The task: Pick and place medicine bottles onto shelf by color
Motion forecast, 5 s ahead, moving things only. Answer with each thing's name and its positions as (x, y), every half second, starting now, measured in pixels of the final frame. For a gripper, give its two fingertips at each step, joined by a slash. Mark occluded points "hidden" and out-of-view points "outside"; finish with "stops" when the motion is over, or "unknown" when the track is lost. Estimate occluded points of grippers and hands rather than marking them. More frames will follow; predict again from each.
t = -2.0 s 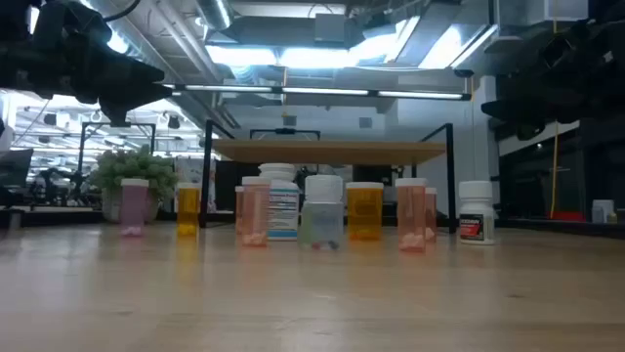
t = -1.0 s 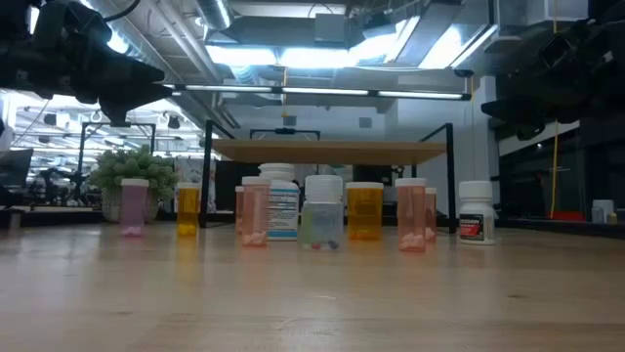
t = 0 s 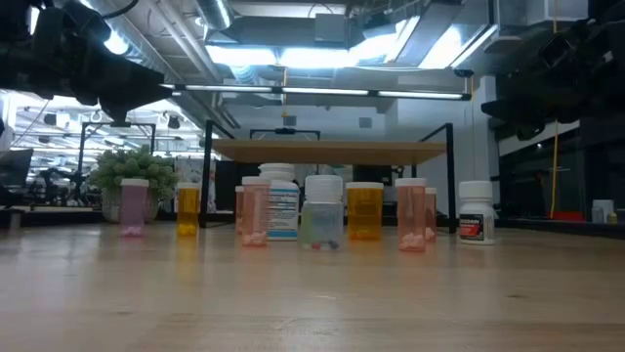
white Excedrin bottle: (477, 213) (477, 213) (477, 213) (477, 213) (477, 213) (477, 213) (477, 213) (509, 222) (528, 227) stops
robot's left gripper: (171, 91)/(164, 79) (172, 82)/(165, 65) (173, 73)/(167, 55) (172, 60)/(166, 41) (172, 62)/(165, 43) (172, 62)/(165, 43) (172, 65)/(167, 46) stops
robot's right gripper: (499, 91)/(482, 110) (497, 68)/(482, 99) (506, 14)/(485, 49) (484, 26)/(469, 61) outside/(421, 17) (438, 80)/(441, 102) (464, 161)/(478, 172) (459, 191)/(477, 198) (495, 185)/(497, 185) (539, 189)/(509, 185) (543, 227)/(509, 217)

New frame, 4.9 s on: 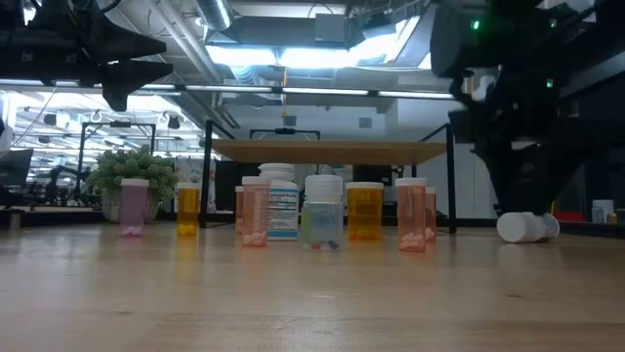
white Excedrin bottle: (528, 227) (530, 226) (532, 226) (492, 182) (414, 49) (363, 27) (320, 88) (297, 111) (298, 119) (295, 119) (288, 122)
robot's right gripper: (539, 218)/(506, 209) (545, 248)/(513, 237) (536, 243)/(511, 232) (485, 194)/(471, 187) (399, 29)/(395, 36) (351, 11)/(353, 17) (310, 68)/(313, 76) (290, 94)/(294, 104) (291, 101)/(295, 114) (285, 98)/(289, 112) (278, 102)/(282, 117)

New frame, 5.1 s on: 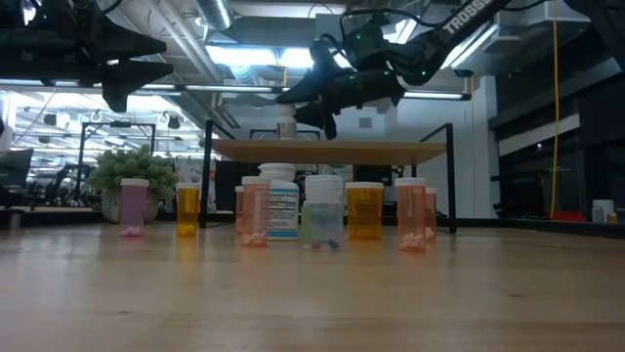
robot's right gripper: (277, 102)/(281, 117) (277, 98)/(281, 114) (275, 87)/(278, 102) (278, 48)/(274, 64) (270, 49)/(261, 66) (258, 101)/(262, 110) (273, 118)/(279, 123) (286, 124)/(293, 128) (294, 128)/(302, 133) (343, 59)/(347, 72) (412, 32)/(406, 54)

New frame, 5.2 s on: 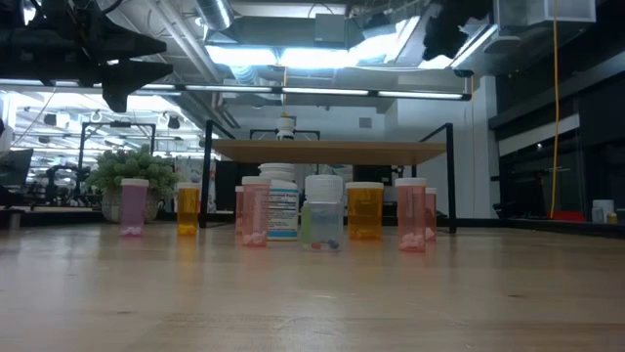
salmon-pink pill bottle: (426, 215) (426, 215) (426, 215) (426, 215) (426, 215) (426, 215) (425, 215) (423, 215) (406, 179) (377, 115) (371, 102)
robot's right gripper: (437, 36)/(428, 59) (488, 10)/(474, 36) (491, 64)/(475, 90) (432, 135)/(434, 142) (420, 170)/(424, 176) (421, 194)/(425, 194) (417, 203)/(423, 200) (416, 202)/(420, 202) (398, 167)/(402, 168) (364, 88)/(369, 91) (379, 118)/(385, 121)

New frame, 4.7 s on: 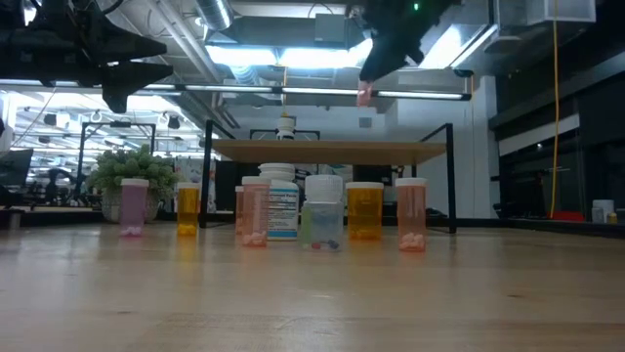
salmon-pink pill bottle: (365, 89) (375, 111) (385, 133) stops
robot's right gripper: (361, 82)/(367, 85) (381, 122)/(387, 124) (379, 129)/(385, 131) (376, 131)/(381, 132) (374, 131)/(383, 133) (368, 102)/(378, 106) (399, 77)/(400, 92) (400, 134)/(397, 149) (416, 124)/(401, 139) (396, 149)/(385, 158) (402, 164)/(390, 171)

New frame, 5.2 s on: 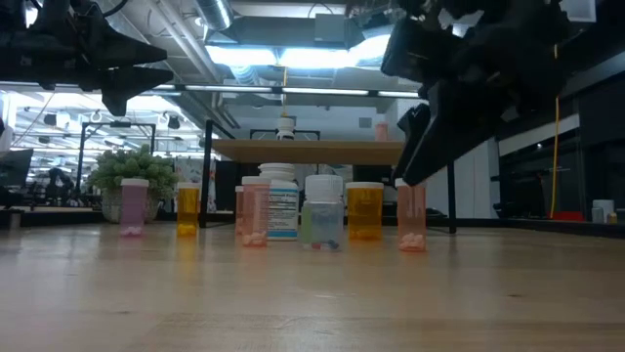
salmon-pink pill bottle: (411, 215) (411, 215) (405, 204) (374, 144) (324, 63) (329, 71) (335, 120) (334, 131) (337, 134) stops
robot's right gripper: (406, 184)/(394, 189) (412, 195)/(400, 198) (409, 195)/(401, 197) (372, 130)/(366, 131) (316, 38)/(319, 39) (328, 64)/(331, 66) (329, 120)/(333, 122) (331, 126)/(335, 129) stops

